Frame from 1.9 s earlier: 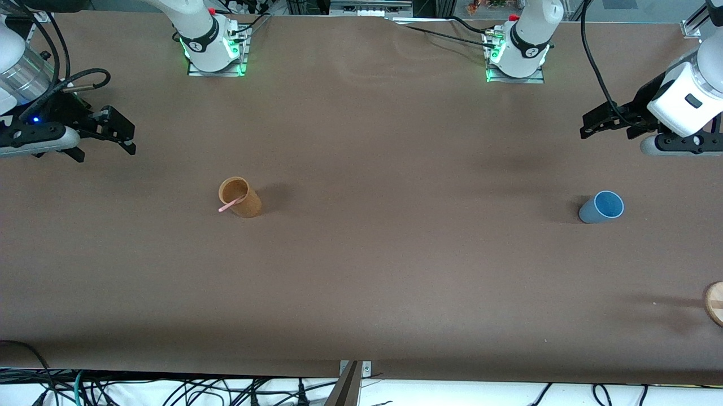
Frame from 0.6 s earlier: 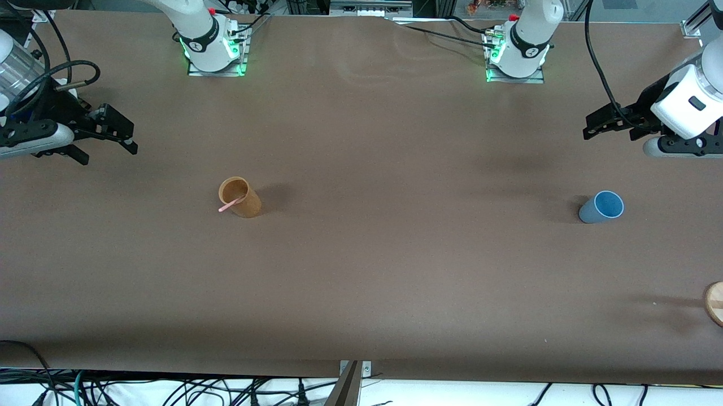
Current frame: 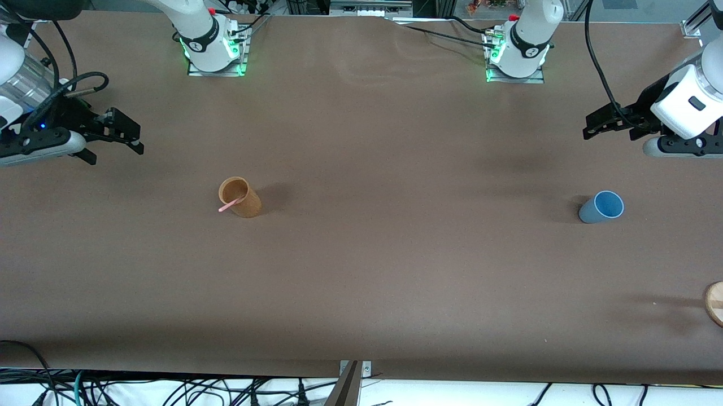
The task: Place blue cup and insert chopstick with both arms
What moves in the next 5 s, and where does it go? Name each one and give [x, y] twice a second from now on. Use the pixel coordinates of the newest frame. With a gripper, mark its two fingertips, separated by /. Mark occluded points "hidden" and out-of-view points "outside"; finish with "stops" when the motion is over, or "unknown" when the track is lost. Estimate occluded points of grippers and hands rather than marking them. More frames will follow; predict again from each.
pink chopstick: [233, 203] [233, 203] [233, 203] [233, 203] hidden hidden [233, 203] [233, 203] hidden [224, 183] [216, 168]
robot's left gripper: [586, 134]/[629, 135] [586, 134]/[629, 135] [586, 134]/[629, 135] [585, 134]/[628, 135] [584, 136]/[627, 137] [564, 158]/[603, 159] [554, 200]/[591, 200] [558, 214]/[593, 218] [578, 207]/[613, 213] [573, 199]/[605, 204] [573, 198]/[595, 201]
robot's right gripper: [97, 161]/[141, 152] [106, 149]/[148, 140] [105, 144]/[147, 132] [171, 181]/[210, 167] [212, 219]/[246, 208] [210, 217]/[241, 209] [214, 208]/[234, 203] [218, 206]/[232, 203] [225, 205]/[228, 204] [216, 182]/[219, 181] [206, 166]/[210, 164]

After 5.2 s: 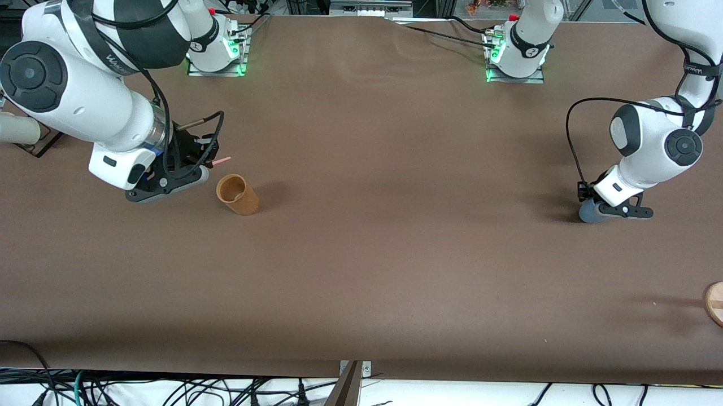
blue cup: [601, 208] [597, 207] [543, 215] hidden hidden hidden hidden hidden [387, 185] stops
pink chopstick: [214, 162] [217, 161] [223, 161] [226, 160] [228, 159] [230, 159] [238, 158] [270, 174] [315, 193] [362, 184] [377, 181]
robot's left gripper: [580, 198]/[593, 200] [589, 202]/[591, 202] [530, 209]/[532, 209] [437, 192]/[439, 191] [376, 182]/[378, 181] [373, 187]/[375, 187] [366, 194]/[384, 188] [381, 189]/[414, 181] [476, 190]/[517, 188] [601, 170]/[648, 172] [613, 143]/[660, 146]
robot's right gripper: [206, 166]/[209, 165] [209, 165]/[213, 164] [215, 165]/[218, 164] [221, 163]/[224, 162] [221, 162]/[224, 162] [222, 162]/[226, 161] [230, 160]/[233, 159] [260, 179]/[264, 179] [306, 194]/[310, 195] [357, 183]/[360, 183] [368, 179]/[371, 180]

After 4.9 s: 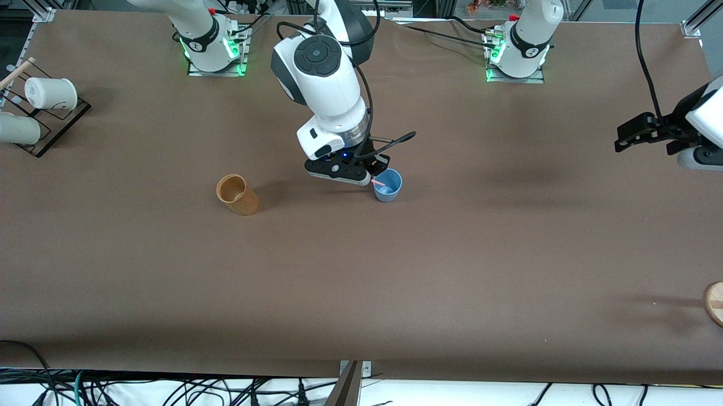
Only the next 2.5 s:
robot's right gripper: [366, 180]/[369, 181] [373, 177]/[377, 178] [360, 180]/[380, 185] [307, 183]/[343, 192] [186, 165]/[228, 169] [106, 142]/[148, 145]

